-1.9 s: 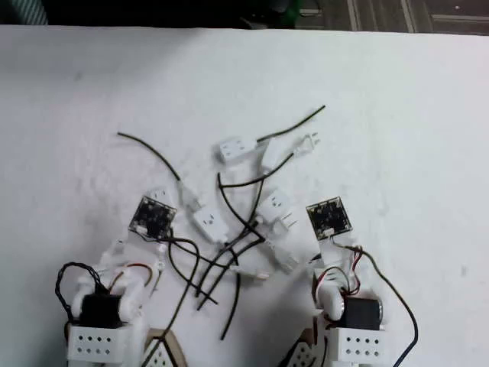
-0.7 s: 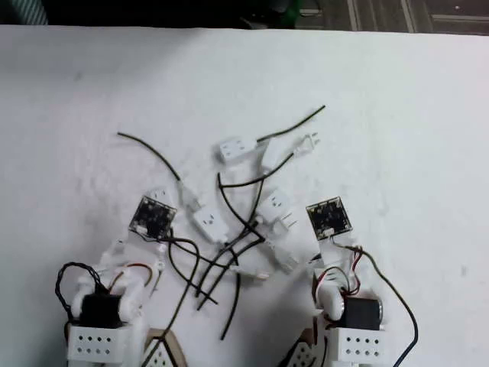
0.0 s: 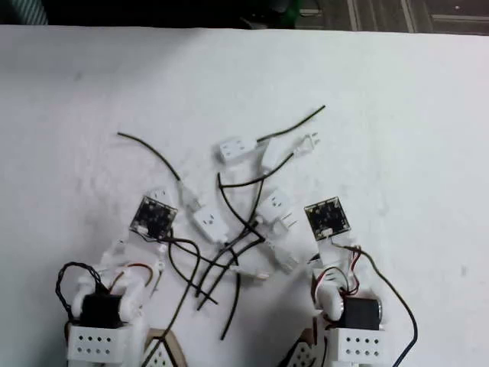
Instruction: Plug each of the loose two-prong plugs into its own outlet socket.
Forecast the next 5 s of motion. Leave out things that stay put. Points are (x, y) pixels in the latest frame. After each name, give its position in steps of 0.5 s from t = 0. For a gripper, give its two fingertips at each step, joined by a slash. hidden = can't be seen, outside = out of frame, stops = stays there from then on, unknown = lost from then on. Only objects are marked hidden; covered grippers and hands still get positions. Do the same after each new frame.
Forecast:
left gripper: (148, 239)/(156, 242) (133, 230)/(142, 233) (125, 219)/(135, 222) (127, 203)/(141, 208) (129, 188)/(147, 194) (135, 193)/(166, 196) (148, 211)/(177, 208) (146, 200)/(171, 201) (128, 173)/(149, 183) (126, 175)/(146, 192) (144, 196)/(164, 213)
right gripper: (316, 248)/(323, 245) (319, 239)/(327, 236) (317, 231)/(324, 229) (304, 226)/(312, 224) (291, 221)/(299, 218) (288, 222)/(296, 219) stops

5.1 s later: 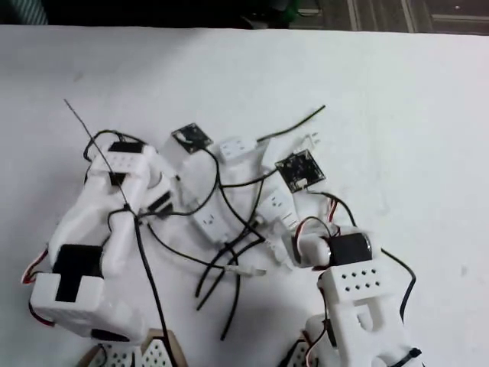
white two-prong plug with black cord: (241, 271) (241, 271) (241, 271) (241, 271) (241, 271) (241, 271) (239, 273) (236, 276) (234, 278) (231, 281) (221, 237)
left gripper: (147, 199)/(167, 216) (134, 190)/(157, 212) (119, 187)/(139, 205) (103, 183)/(121, 199) (70, 218)/(86, 221) (70, 227)/(88, 228) (70, 229)/(89, 229) (70, 229)/(89, 229) (70, 229)/(89, 229) (70, 229)/(89, 229) (78, 212)/(94, 212)
right gripper: (287, 224)/(295, 221) (287, 224)/(295, 221) (286, 225)/(294, 221) (284, 226)/(293, 221) (237, 258)/(246, 244) (231, 284)/(237, 260) (234, 283)/(238, 265) (231, 284)/(235, 268) (229, 285)/(233, 271) (226, 287)/(230, 274) (215, 242)/(223, 231)

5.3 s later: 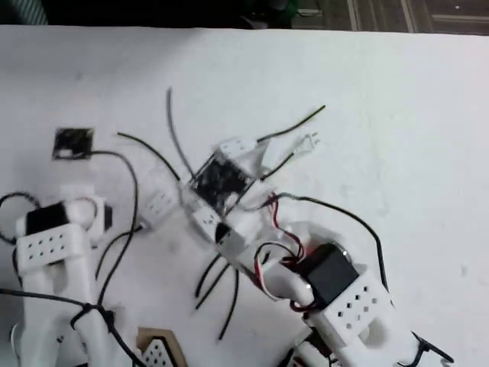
white two-prong plug with black cord: (215, 211) (216, 215) (224, 219) (229, 221) (228, 225) (219, 240) (214, 255) (211, 256) (208, 253) (189, 234) (159, 212)
left gripper: (83, 202)/(98, 203) (116, 164)/(128, 166) (137, 155)/(147, 158) (143, 154)/(151, 156) (152, 159)/(159, 159) (199, 181)/(206, 182) (215, 195)/(221, 199) (167, 189)/(173, 192) (95, 182)/(101, 181) (71, 207)/(77, 206) (50, 220)/(57, 217)
right gripper: (209, 216)/(219, 206) (204, 216)/(217, 204) (209, 217)/(223, 205) (213, 218)/(231, 209) (212, 222)/(233, 214) (201, 238)/(222, 228) (193, 253)/(209, 242) (191, 252)/(200, 243) (187, 248)/(196, 240) (169, 232)/(180, 222) (148, 218)/(160, 207)

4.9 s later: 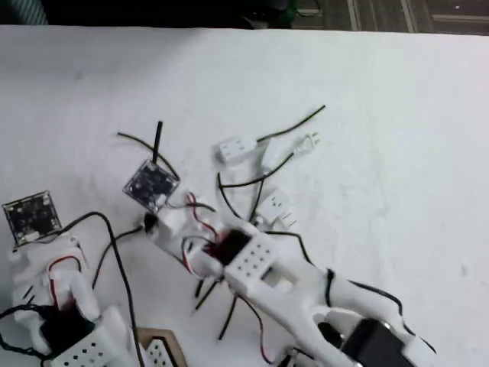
white outlet socket with black cord: (156, 210) (156, 210) (156, 210) (156, 210) (157, 212) (161, 216) (161, 216) (161, 216) (160, 217) (166, 199) (183, 151)
white two-prong plug with black cord: (159, 214) (160, 205) (161, 195) (158, 197) (160, 199) (164, 201) (166, 201) (167, 200) (165, 202) (171, 186) (192, 136)
right gripper: (147, 220)/(159, 209) (150, 210)/(163, 200) (153, 200)/(167, 190) (151, 203)/(165, 192) (154, 204)/(167, 193) (157, 207)/(171, 196) (159, 207)/(173, 195) (160, 207)/(174, 195) (158, 209)/(171, 197) (164, 191)/(178, 180) (185, 142)/(200, 132)

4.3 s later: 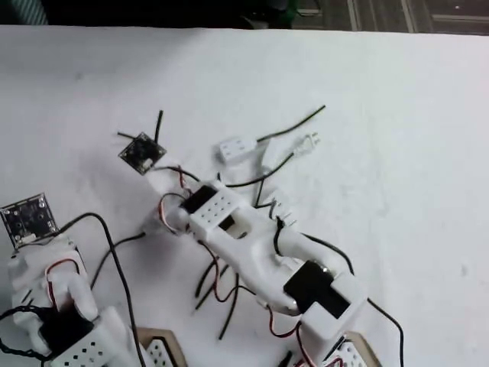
white outlet socket with black cord: (159, 218) (176, 170) (194, 122) (241, 96) (262, 99) (263, 89) stops
white two-prong plug with black cord: (162, 206) (183, 156) (205, 106) (251, 80) (271, 80) (270, 68) stops
left gripper: (47, 222)/(54, 219) (47, 222)/(54, 219) (47, 222)/(54, 219) (47, 222)/(54, 219) (48, 221)/(55, 219) (58, 219)/(65, 217) (78, 215)/(85, 215) (97, 212)/(105, 213) (132, 196)/(140, 199) (169, 194)/(182, 199) (189, 205)/(210, 213)
right gripper: (156, 211)/(170, 200) (176, 162)/(191, 152) (197, 113)/(213, 104) (244, 85)/(260, 79) (260, 90)/(281, 84) (258, 104)/(285, 95) (270, 141)/(293, 134) (282, 178)/(301, 173) (294, 192)/(312, 188) (312, 189)/(329, 188) (323, 188)/(340, 188)

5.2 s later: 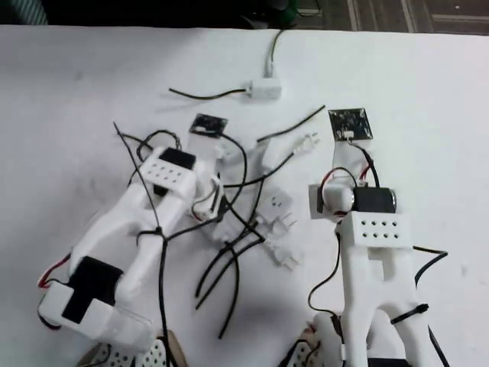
white outlet socket with black cord: (211, 226) (211, 226) (209, 227) (197, 231) (185, 236) (182, 237) (191, 232) (197, 229) (202, 228) stops
left gripper: (196, 210)/(221, 219) (197, 217)/(222, 218) (196, 224)/(220, 219) (185, 228)/(210, 228) (174, 231)/(200, 236) (171, 232)/(197, 240) (179, 228)/(205, 237) (175, 224)/(200, 232) (165, 219)/(187, 224) (178, 221)/(198, 225) (190, 223)/(217, 231)

